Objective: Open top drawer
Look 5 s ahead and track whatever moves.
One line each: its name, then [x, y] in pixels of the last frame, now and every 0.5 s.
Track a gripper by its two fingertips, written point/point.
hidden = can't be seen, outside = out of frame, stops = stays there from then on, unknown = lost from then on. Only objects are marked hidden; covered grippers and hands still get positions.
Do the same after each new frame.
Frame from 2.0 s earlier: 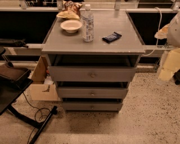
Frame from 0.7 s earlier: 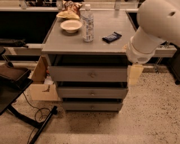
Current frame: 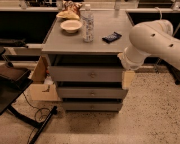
gray top drawer: [92, 67] [92, 67] [92, 67] [92, 67] [92, 67] [92, 67] [92, 68] [92, 69] [92, 70] stops
robot gripper: [125, 89]/[118, 56] [121, 91]/[115, 60] [117, 90]/[113, 61] [113, 88]/[111, 62] [109, 86]/[109, 64] [111, 82]/[111, 70] [112, 78]/[112, 73] [112, 76]/[112, 73] [112, 76]/[112, 73] stops

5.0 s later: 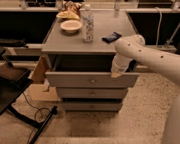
gray top drawer: [92, 71] [92, 72] [92, 72] [92, 72] [92, 72] [92, 72] [92, 72] [92, 72] [92, 74] [92, 77] [92, 79]
robot gripper: [113, 77]/[113, 74] [116, 79]/[115, 76] [118, 80]/[118, 77] [117, 82]/[116, 73] [116, 84]/[114, 70] [116, 86]/[114, 66] [118, 89]/[115, 62] [114, 93]/[113, 73] [113, 90]/[112, 78] [114, 89]/[113, 83] [115, 92]/[114, 86]

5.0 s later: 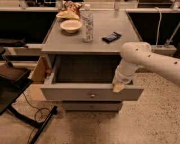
gray top drawer: [92, 79] [92, 80] [92, 81] [92, 82] [92, 82] [92, 82] [92, 82] [92, 82] [92, 84] [92, 87] [92, 89]
robot gripper: [115, 92]/[114, 86] [117, 93]/[116, 88] [118, 94]/[117, 89] [119, 95]/[118, 90] [119, 95]/[118, 90] [122, 104]/[117, 81] [122, 108]/[117, 78] [119, 112]/[117, 87] [118, 112]/[117, 94] [119, 110]/[118, 100] [120, 111]/[118, 104]

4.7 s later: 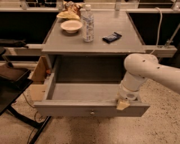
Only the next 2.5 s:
robot gripper: [119, 109]/[118, 102] [120, 112]/[119, 105] [120, 113]/[119, 106] [120, 114]/[119, 107] [120, 114]/[119, 107] [123, 121]/[119, 100]

